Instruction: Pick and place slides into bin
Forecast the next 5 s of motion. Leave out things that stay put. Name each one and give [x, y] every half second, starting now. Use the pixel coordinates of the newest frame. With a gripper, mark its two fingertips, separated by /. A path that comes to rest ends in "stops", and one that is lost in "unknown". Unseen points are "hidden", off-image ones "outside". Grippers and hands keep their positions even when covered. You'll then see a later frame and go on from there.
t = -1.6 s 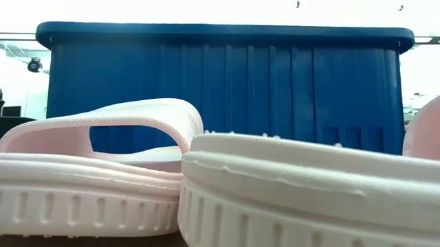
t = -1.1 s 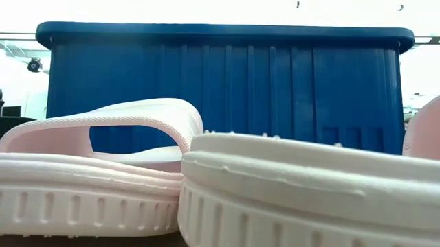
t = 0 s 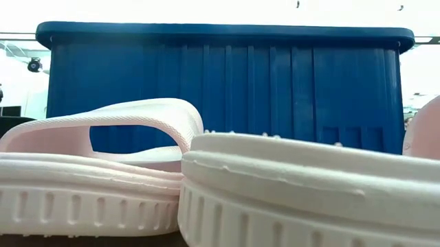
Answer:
blue slide sandal: hidden hidden hidden hidden hidden hidden hidden [290, 1] [241, 0] [228, 0] hidden
left gripper: outside outside [177, 14]/[120, 0] [188, 20]/[129, 0] [193, 20]/[134, 0] [194, 19]/[135, 0] [194, 20]/[135, 0] [188, 29]/[131, 3] [173, 25]/[115, 1] stops

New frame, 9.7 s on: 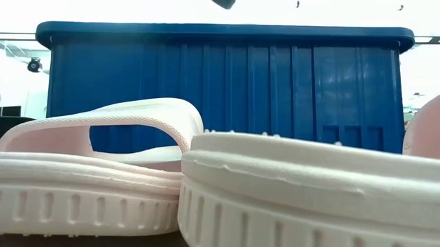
blue slide sandal: [223, 0] [218, 3] [210, 3] [203, 3] [200, 6] [203, 12] [204, 18] hidden hidden hidden [201, 21]
right gripper: outside outside outside outside outside outside [203, 24]/[216, 25] [203, 40]/[215, 42] [203, 47]/[215, 48] [201, 40]/[213, 42] [196, 26]/[208, 29]

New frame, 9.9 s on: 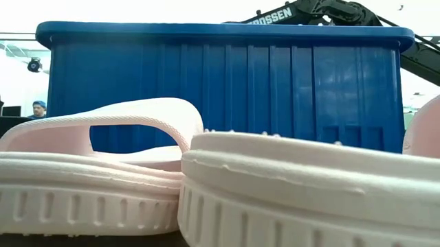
left gripper: outside outside outside outside outside outside outside [85, 3]/[81, 3] [88, 5]/[83, 5] [91, 7]/[86, 8] [95, 10]/[90, 10]
right gripper: outside outside [192, 54]/[210, 55] [185, 21]/[194, 23] outside outside outside [386, 3]/[390, 2] [371, 32]/[386, 34] [410, 71]/[415, 68] [415, 91]/[424, 90]

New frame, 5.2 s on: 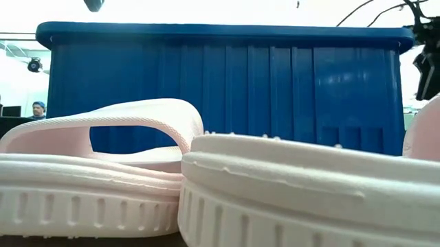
blue plastic bin: [225, 104] [225, 104] [224, 105] [224, 105] [224, 105] [224, 105] [224, 105] [224, 105] [215, 105] [192, 106] [179, 106]
left gripper: [97, 11]/[91, 11] [107, 19]/[100, 18] [105, 17]/[98, 17] [104, 16]/[98, 16] [102, 15]/[97, 14] [102, 14]/[96, 14] [101, 13]/[95, 13] [98, 11]/[92, 11] [93, 7]/[88, 7] [87, 3]/[82, 3] [82, 1]/[78, 0]
right gripper: [417, 99]/[427, 99] [413, 93]/[419, 95] [394, 85]/[411, 88] [390, 84]/[415, 96] [399, 78]/[413, 84] [406, 90]/[419, 92] [405, 103]/[416, 107] [423, 111]/[432, 113] [419, 134]/[432, 134] [419, 136]/[433, 136] [419, 141]/[436, 141]

